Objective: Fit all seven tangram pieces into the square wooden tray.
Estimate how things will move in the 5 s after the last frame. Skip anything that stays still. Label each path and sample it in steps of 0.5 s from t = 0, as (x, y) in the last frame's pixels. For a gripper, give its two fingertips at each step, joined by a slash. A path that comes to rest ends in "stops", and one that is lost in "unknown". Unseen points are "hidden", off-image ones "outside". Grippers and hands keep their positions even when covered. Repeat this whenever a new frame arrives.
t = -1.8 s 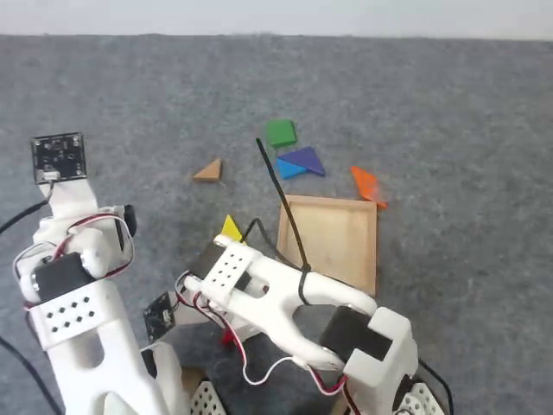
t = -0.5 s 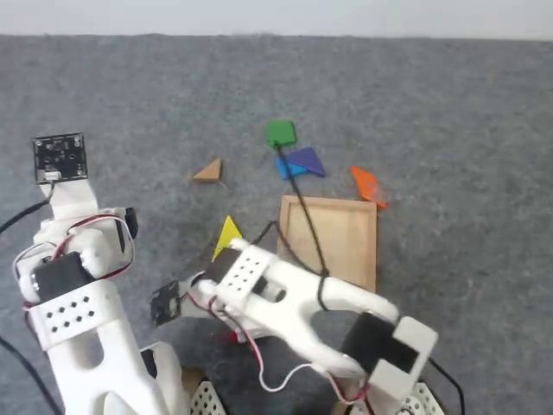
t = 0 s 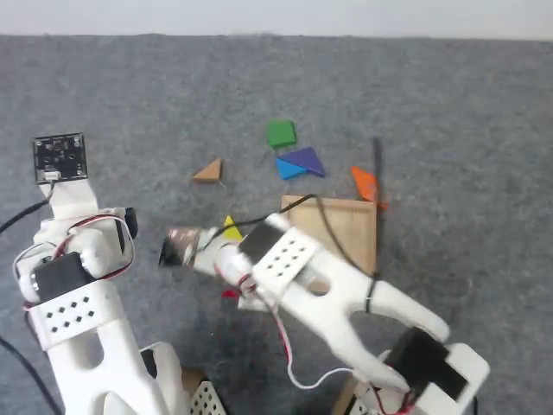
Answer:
large red triangle: (257, 286) (293, 252) (306, 242) (299, 246) (297, 243) (299, 242) stops
left gripper: (111, 235)/(134, 230) (112, 236)/(134, 230) (115, 237)/(137, 232) (122, 239)/(144, 235) (124, 238)/(147, 234) (126, 239)/(149, 235) (131, 242)/(154, 239) (149, 254)/(173, 253) stops
right gripper: (256, 303)/(261, 272) (279, 262)/(307, 245) (290, 243)/(322, 242) (283, 245)/(316, 245) (282, 242)/(315, 243) (280, 243)/(315, 243) (281, 248)/(317, 242) (307, 244)/(323, 236) (303, 247)/(320, 239) (295, 254)/(311, 243) (260, 259)/(284, 242)

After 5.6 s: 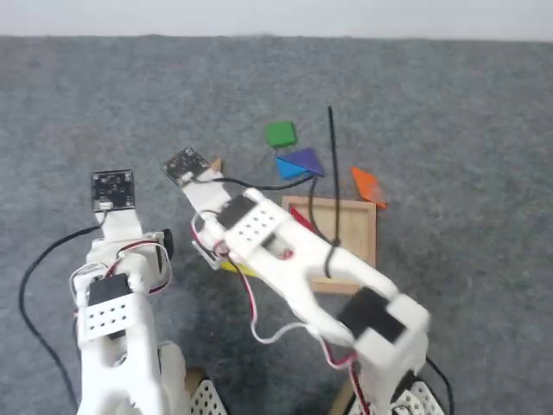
large yellow triangle: (235, 252) (235, 252) (235, 252) (235, 252) (236, 249) (262, 237) (282, 229) hidden hidden hidden hidden
left gripper: (146, 251)/(170, 249) (136, 251)/(158, 246) stops
right gripper: (219, 265)/(251, 240) (206, 272)/(248, 243) (204, 277)/(248, 244) (209, 270)/(249, 241) (217, 265)/(248, 238) (248, 255)/(271, 225) (295, 255)/(307, 222) (335, 259)/(336, 225) (338, 249)/(336, 215) (339, 247)/(335, 211) (348, 252)/(349, 224)

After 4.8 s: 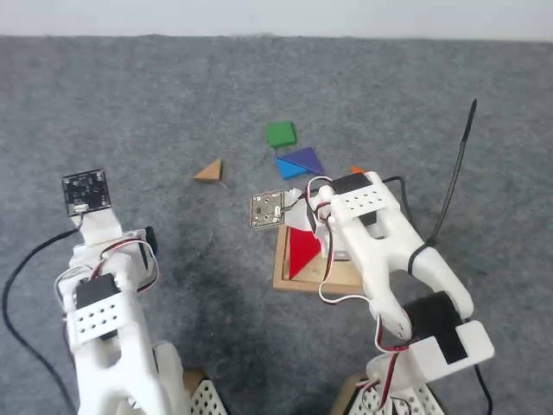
large red triangle: (302, 242) (302, 242) (302, 242) (302, 242) (264, 260) (254, 259) (243, 259) stops
large yellow triangle: hidden (334, 219) (334, 219) (334, 219) (286, 231) (277, 230) (268, 230) stops
square wooden tray: (327, 245) (327, 245) (327, 245) (327, 245) (285, 259) (276, 259) (267, 259) stops
left gripper: (132, 252)/(155, 246) (132, 252)/(155, 246) (133, 252)/(156, 246) (133, 253)/(156, 249) (133, 253)/(156, 249) (154, 258)/(178, 258) (175, 264)/(201, 268) (219, 270)/(251, 282) (212, 275)/(247, 287) (182, 279)/(216, 286) (159, 281)/(192, 284)
right gripper: (340, 248)/(335, 212) (359, 259)/(369, 241) (367, 255)/(382, 246) (362, 251)/(378, 247) (324, 256)/(340, 252) (317, 259)/(333, 255) (310, 262)/(326, 258) (308, 262)/(324, 258) (308, 263)/(324, 258) (310, 263)/(326, 259) (303, 268)/(318, 261)

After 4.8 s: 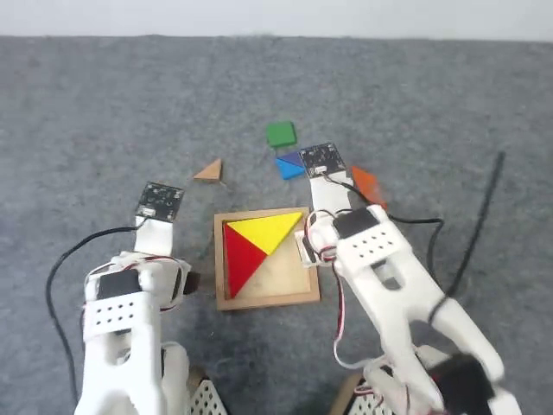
large red triangle: (241, 259) (241, 259) (240, 258) (233, 252) (230, 248) stops
square wooden tray: (265, 259) (265, 259) (265, 259) (260, 254) (256, 252) stops
left gripper: (162, 281)/(195, 284) (154, 282)/(186, 284) (150, 281)/(182, 283) (150, 280)/(181, 282) (150, 280)/(181, 282) (151, 279)/(182, 281) (161, 253)/(194, 257) (186, 199)/(218, 209) (200, 173)/(228, 193) (200, 172)/(226, 193) (200, 169)/(215, 182)
right gripper: (311, 263)/(327, 258) (290, 275)/(303, 266) (267, 281)/(279, 269) (254, 278)/(266, 267) (258, 269)/(270, 258) (267, 263)/(279, 253) (285, 256)/(299, 247) (307, 244)/(321, 235) stops

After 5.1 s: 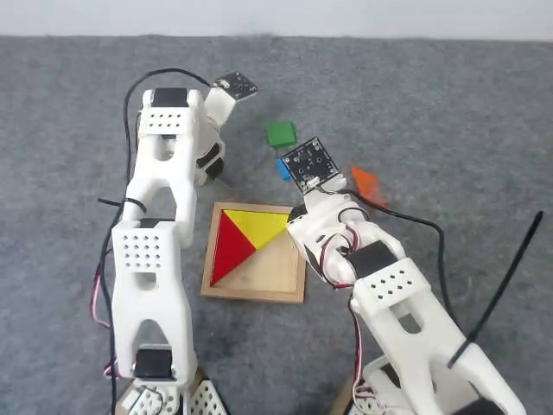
small brown triangle: hidden hidden hidden (213, 195) hidden hidden hidden (247, 260) (254, 259) stops
left gripper: (200, 169)/(213, 179) (201, 167)/(213, 177) (204, 172)/(215, 182) (216, 216)/(225, 229) (231, 266)/(236, 280) (239, 278)/(243, 294) (236, 266)/(242, 282) (215, 258)/(224, 269) (179, 260)/(193, 266) (155, 263)/(172, 264) (145, 265)/(164, 265)
right gripper: (307, 244)/(321, 235) (307, 244)/(321, 235) (307, 244)/(322, 235) (327, 235)/(343, 229) (355, 221)/(372, 220) (355, 221)/(372, 220) (354, 222)/(371, 220) (343, 229)/(360, 225) (316, 248)/(331, 242) (282, 272)/(295, 262) (270, 279)/(282, 267)

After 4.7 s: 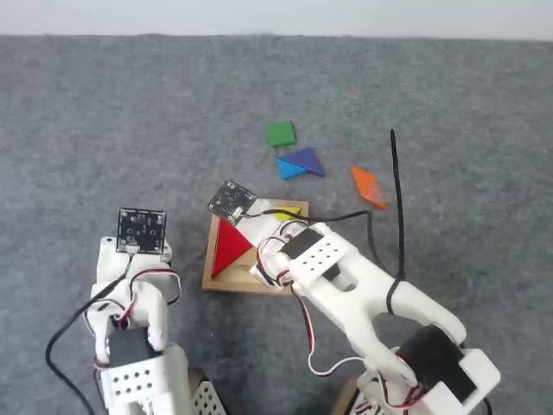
small brown triangle: (254, 259) (251, 260) (242, 269) (233, 274) stops
right gripper: (269, 282)/(280, 270) (268, 278)/(280, 265) (255, 278)/(266, 266) (249, 277)/(261, 265) (277, 253)/(292, 242) (342, 203)/(371, 193) (355, 189)/(381, 181) (354, 187)/(380, 180) (353, 186)/(379, 178) (351, 185)/(377, 177) (348, 185)/(375, 177)

